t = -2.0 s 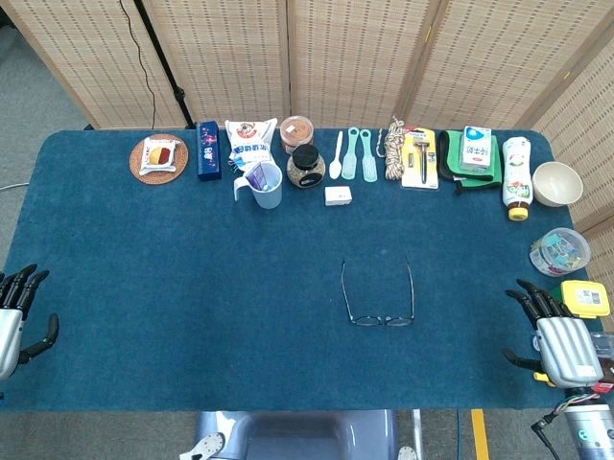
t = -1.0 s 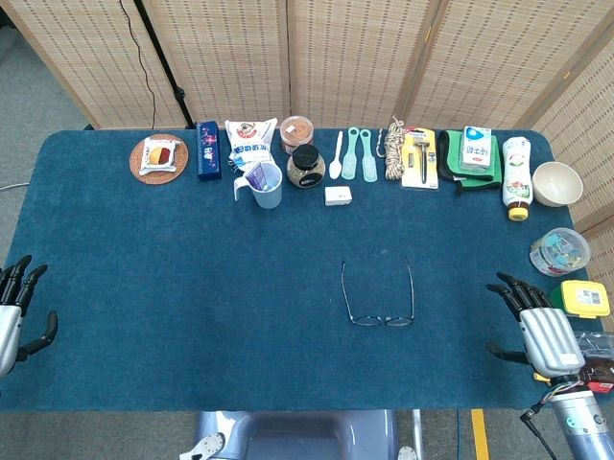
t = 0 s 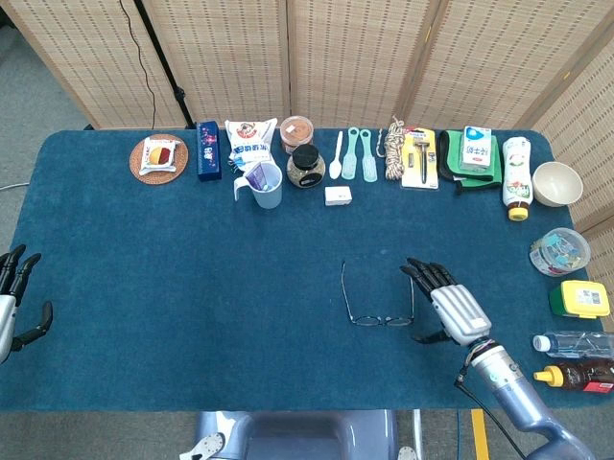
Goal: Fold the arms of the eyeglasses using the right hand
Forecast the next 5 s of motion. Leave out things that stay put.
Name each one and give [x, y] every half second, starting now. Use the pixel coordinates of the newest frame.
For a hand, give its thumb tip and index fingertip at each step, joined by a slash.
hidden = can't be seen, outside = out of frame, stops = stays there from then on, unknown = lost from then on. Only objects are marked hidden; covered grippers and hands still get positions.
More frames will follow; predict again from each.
thin-framed eyeglasses: [379, 301] [379, 301] [379, 301] [381, 295] [384, 283] stops
left robot hand: [48, 302]/[40, 254] [47, 303]/[39, 255] [48, 303]/[40, 256] [48, 303]/[40, 256] [50, 301]/[42, 254] [52, 297]/[45, 250] [52, 291]/[45, 244] stops
right robot hand: [413, 336]/[400, 267] [398, 336]/[384, 271] [391, 332]/[377, 270] [393, 317]/[383, 259] [401, 302]/[392, 245] [411, 293]/[400, 236] [417, 301]/[404, 251] [413, 299]/[405, 252] [414, 300]/[408, 255] [413, 298]/[410, 255] [407, 298]/[405, 257]

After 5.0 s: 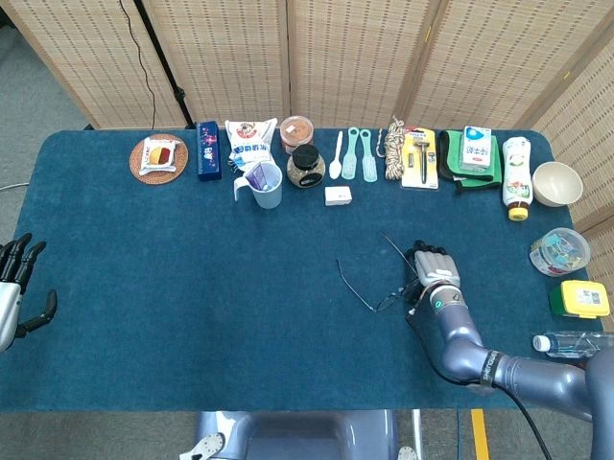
thin-framed eyeglasses: [382, 279] [376, 281] [377, 280] [389, 271] [391, 268] [392, 262] [396, 255] [399, 249] stops
left robot hand: [52, 290]/[45, 242] [48, 291]/[40, 243] [46, 292]/[38, 244] [49, 291]/[41, 243] [51, 291]/[45, 243] [49, 292]/[42, 244] [50, 293]/[43, 246] [52, 293]/[46, 247] [56, 293]/[50, 247] [53, 294]/[48, 248] [42, 298]/[36, 251]
right robot hand: [407, 298]/[405, 257] [400, 296]/[399, 258] [398, 295]/[397, 260] [401, 292]/[403, 263] [405, 289]/[408, 263] [405, 284]/[408, 259] [407, 278]/[412, 256] [412, 275]/[416, 251] [418, 279]/[418, 246] [409, 283]/[403, 246] [382, 282]/[369, 251]

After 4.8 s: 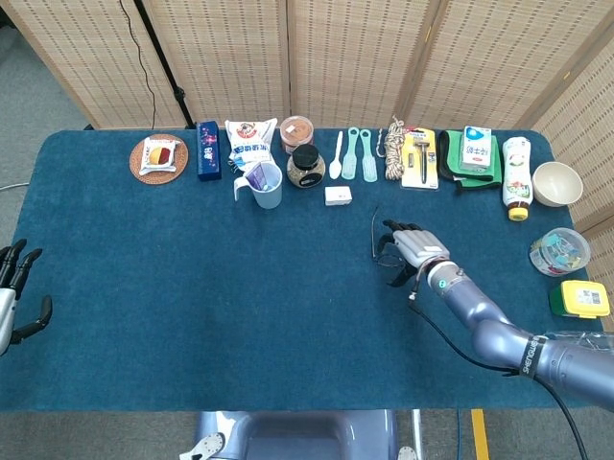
thin-framed eyeglasses: [398, 248] [398, 248] [399, 248] [399, 248] [402, 248] [418, 250] [417, 250] [417, 254] stops
left robot hand: [47, 296]/[41, 249] [35, 300]/[28, 254] [27, 302]/[19, 255] [28, 303]/[19, 256] [22, 304]/[13, 257] [29, 303]/[21, 256] [35, 303]/[29, 256] [39, 303]/[33, 255] stops
right robot hand: [390, 285]/[379, 252] [369, 279]/[355, 249] [377, 273]/[364, 242] [376, 272]/[364, 243] [381, 268]/[372, 241] [399, 262]/[402, 236] [402, 256]/[397, 225] [418, 262]/[415, 229] [424, 265]/[423, 235] [420, 263]/[417, 226] [415, 266]/[415, 229]

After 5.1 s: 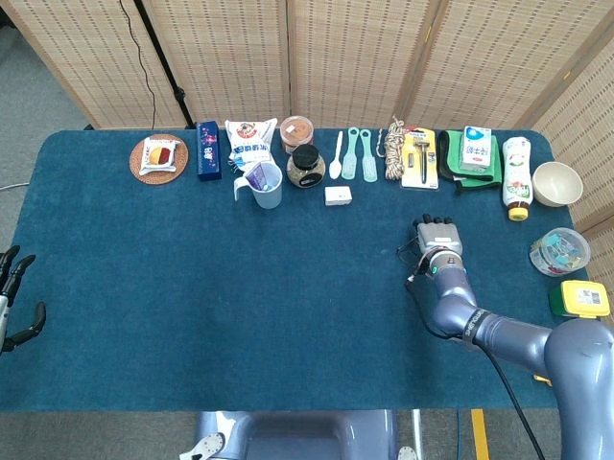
thin-framed eyeglasses: [421, 257] [421, 257] [421, 257] [421, 257] [421, 258] [422, 260] [419, 264] [417, 271] stops
right robot hand: [414, 267]/[414, 231] [415, 267]/[416, 234] [415, 267]/[416, 235] [415, 268]/[416, 236] [415, 268]/[415, 238] [415, 270]/[415, 242] [415, 272]/[414, 244] [419, 276]/[417, 241] [427, 281]/[425, 235] [420, 276]/[423, 238] [394, 262]/[400, 221]

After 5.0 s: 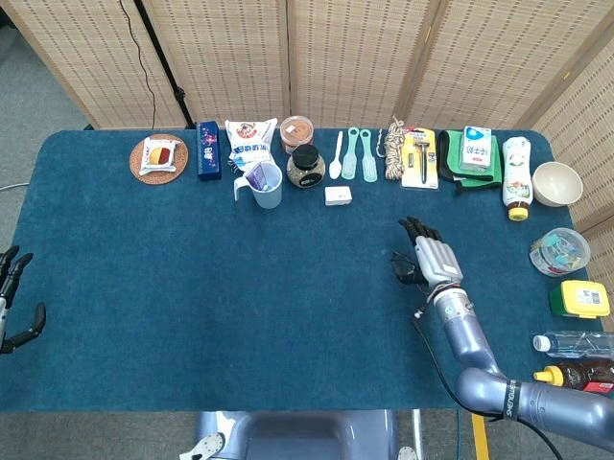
left robot hand: [40, 304]/[33, 254] [39, 304]/[32, 253] [41, 304]/[32, 254] [40, 304]/[31, 255] [35, 306]/[26, 256] [31, 306]/[21, 256] [30, 306]/[20, 256] [33, 307]/[22, 257] [38, 313]/[29, 265] [45, 322]/[40, 279] [50, 330]/[44, 287]
right robot hand: [394, 262]/[400, 221] [377, 256]/[389, 214] [384, 255]/[399, 216] [387, 255]/[405, 218] [385, 254]/[404, 220] [382, 256]/[402, 223] [385, 256]/[404, 223] [390, 251]/[408, 214] [412, 262]/[420, 215] [461, 288]/[456, 247] [499, 315]/[498, 275]

